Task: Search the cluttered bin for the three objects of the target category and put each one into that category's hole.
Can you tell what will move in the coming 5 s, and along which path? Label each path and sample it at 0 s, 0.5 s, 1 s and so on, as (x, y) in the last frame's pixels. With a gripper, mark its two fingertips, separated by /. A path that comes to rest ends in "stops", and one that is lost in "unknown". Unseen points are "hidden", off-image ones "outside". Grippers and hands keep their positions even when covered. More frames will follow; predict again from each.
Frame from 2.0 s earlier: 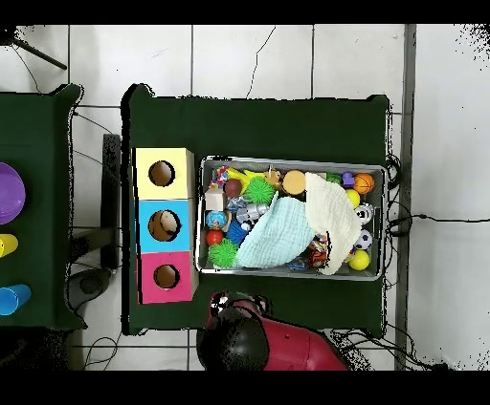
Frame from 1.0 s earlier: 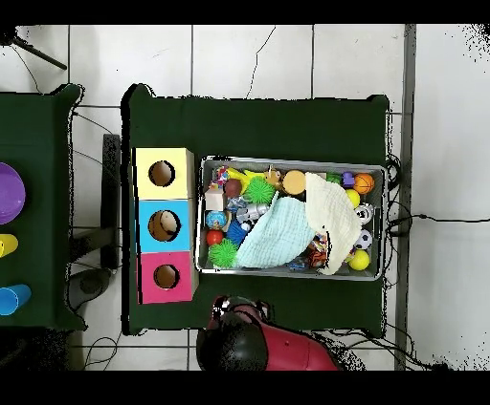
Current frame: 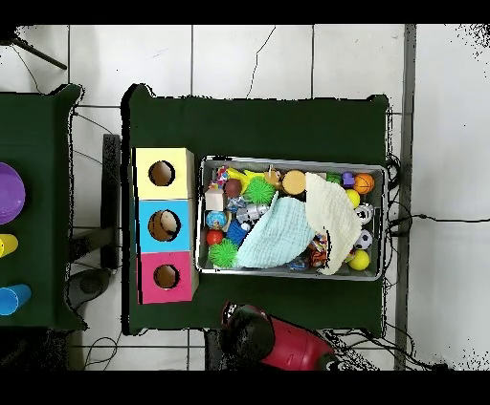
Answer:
gripper: (237, 307)/(251, 310) (231, 308)/(246, 311) (233, 300)/(247, 303) (239, 284)/(253, 288) (242, 275)/(257, 278) (253, 255)/(268, 258) (263, 238)/(278, 242) (273, 236)/(288, 240) (273, 236)/(287, 241) (256, 233)/(271, 237) (249, 231)/(263, 234)

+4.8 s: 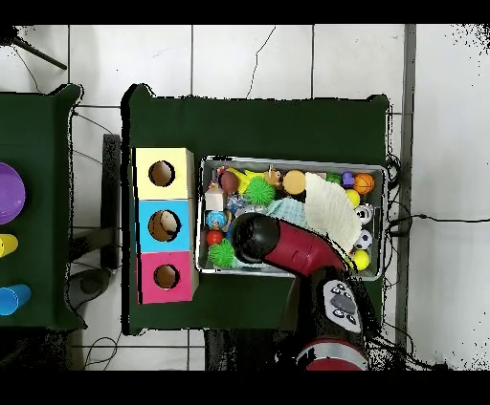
gripper: (249, 232)/(264, 235) (248, 231)/(262, 235) (242, 230)/(256, 234) (230, 242)/(245, 247) (222, 253)/(237, 257) (223, 260)/(238, 265) (231, 259)/(244, 264) (220, 259)/(234, 264) (210, 259)/(223, 264) (220, 256)/(232, 262) (226, 255)/(237, 261)

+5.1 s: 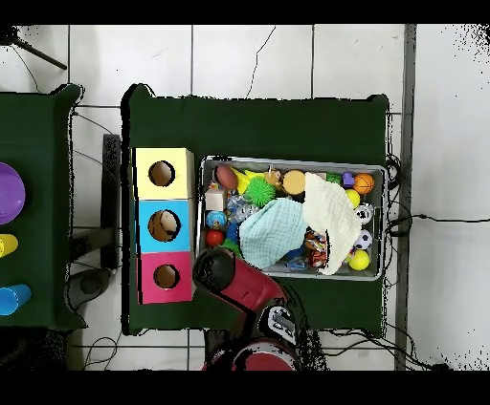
green spiky ball: (227, 253) (227, 251) (224, 250) (206, 267) (204, 269) (229, 243) (218, 240) stops
small red ball: (214, 237) (214, 237) (214, 237) (215, 242) (215, 251) (215, 249) (216, 254) (216, 254) hidden hidden hidden
gripper: (228, 256)/(236, 260) (230, 256)/(230, 256) (222, 257)/(222, 257) (200, 280)/(200, 280) (201, 277)/(201, 277) (185, 283)/(185, 283) (177, 286)/(177, 286) (210, 269)/(210, 269) (223, 263)/(223, 263) (218, 262)/(218, 262) (225, 250)/(225, 250)

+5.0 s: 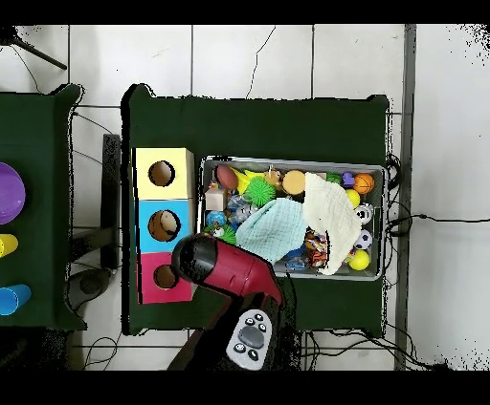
gripper: (225, 250)/(225, 250) (228, 236)/(228, 236) (210, 233)/(210, 233) (200, 230)/(212, 239) (203, 225)/(214, 235) (221, 219)/(232, 229) (220, 226)/(231, 235) (206, 236)/(218, 245) (215, 239)/(226, 249) (219, 242)/(230, 251) (220, 239)/(228, 246)

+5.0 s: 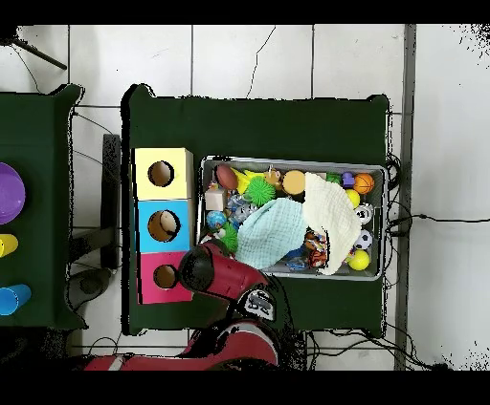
gripper: (220, 239)/(228, 246) (225, 241)/(225, 241) (223, 242)/(223, 242) (216, 247)/(216, 247) (213, 248)/(213, 248) (206, 250)/(206, 250) (212, 250)/(212, 250) (232, 254)/(232, 254) (232, 254)/(235, 256) (228, 242)/(238, 253) (224, 234)/(235, 244)

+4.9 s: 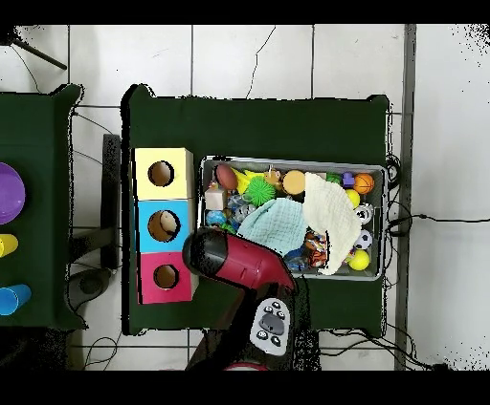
gripper: (225, 236)/(236, 246) (218, 232)/(229, 242) (204, 233)/(215, 242) (210, 227)/(221, 237) (211, 231)/(222, 241) (210, 239)/(221, 249) (213, 249)/(224, 259) (217, 249)/(228, 258) (215, 252)/(225, 262) (211, 256)/(221, 267) (209, 258)/(220, 269)

